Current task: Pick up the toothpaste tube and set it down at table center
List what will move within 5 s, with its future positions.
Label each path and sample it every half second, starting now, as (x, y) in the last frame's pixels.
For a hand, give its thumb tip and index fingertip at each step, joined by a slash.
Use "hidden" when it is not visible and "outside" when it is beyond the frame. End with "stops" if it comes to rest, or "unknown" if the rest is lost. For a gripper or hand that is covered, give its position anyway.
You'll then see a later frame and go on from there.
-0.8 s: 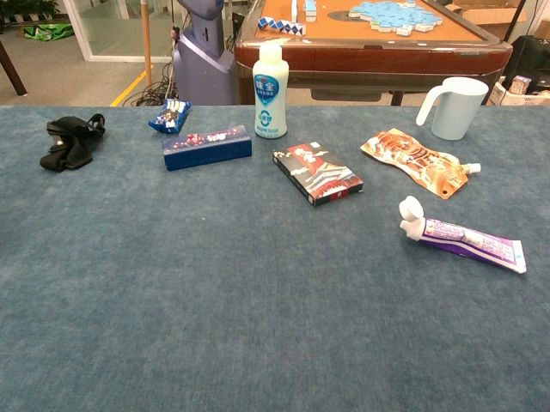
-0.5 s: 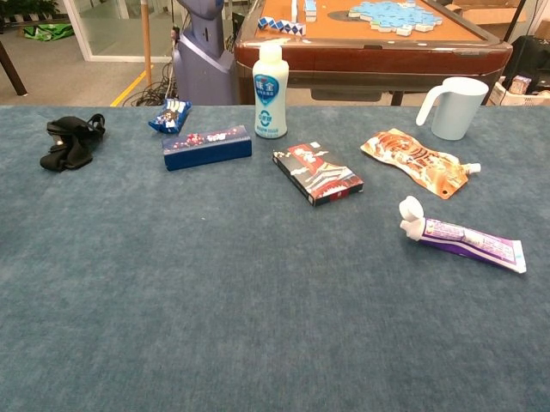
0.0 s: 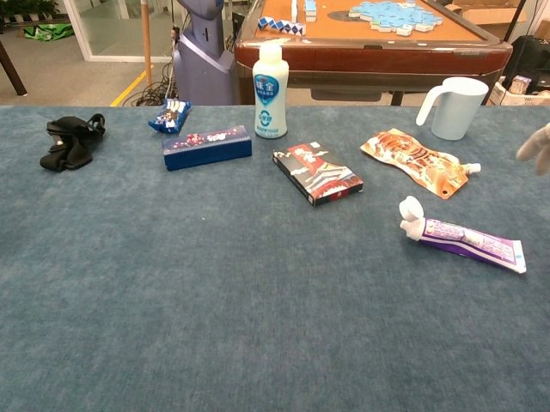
purple and white toothpaste tube: (462, 239) (462, 239) (462, 239) (462, 240) (452, 236) (418, 194) (365, 189) (327, 194) (322, 195) (319, 185) (316, 169)
left hand: outside outside outside outside outside (9, 188)/(82, 114) (86, 197)/(165, 133) (161, 210)/(245, 153) (171, 225)/(251, 167) (169, 229)/(245, 169) (164, 226)/(237, 168)
right hand: (548, 215)/(518, 157) (483, 234)/(467, 194) (450, 246)/(443, 219) (442, 245)/(441, 225) (433, 240)/(433, 221) (400, 200)/(393, 181) (348, 197)/(338, 178) (309, 203)/(299, 185) (304, 204)/(295, 185) (299, 194)/(291, 175) (296, 177)/(288, 158)

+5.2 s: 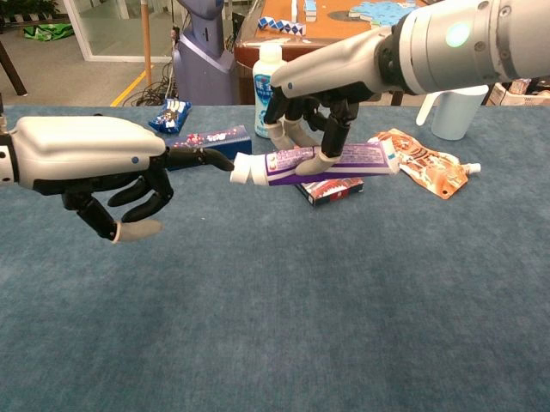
purple and white toothpaste tube: (315, 164) (316, 157) (310, 168) (262, 176) (191, 171) (157, 160) (137, 148) (138, 147) (156, 163) (266, 216) (288, 245)
left hand: (162, 226)/(233, 168) (153, 208)/(219, 150) (98, 86)/(141, 75) (26, 8)/(112, 18) (49, 1)/(145, 9) (76, 0)/(164, 1) (93, 0)/(174, 0) (96, 0)/(178, 0) (93, 0)/(174, 0) (67, 0)/(138, 11) (82, 34)/(112, 32)
right hand: (296, 171)/(286, 151) (298, 161)/(289, 141) (293, 170)/(289, 147) (247, 176)/(248, 151) (176, 171)/(184, 146) (143, 158)/(153, 135) (122, 147)/(132, 124) (118, 142)/(131, 122) (134, 158)/(147, 136) (252, 216)/(251, 195) (323, 214)/(304, 174)

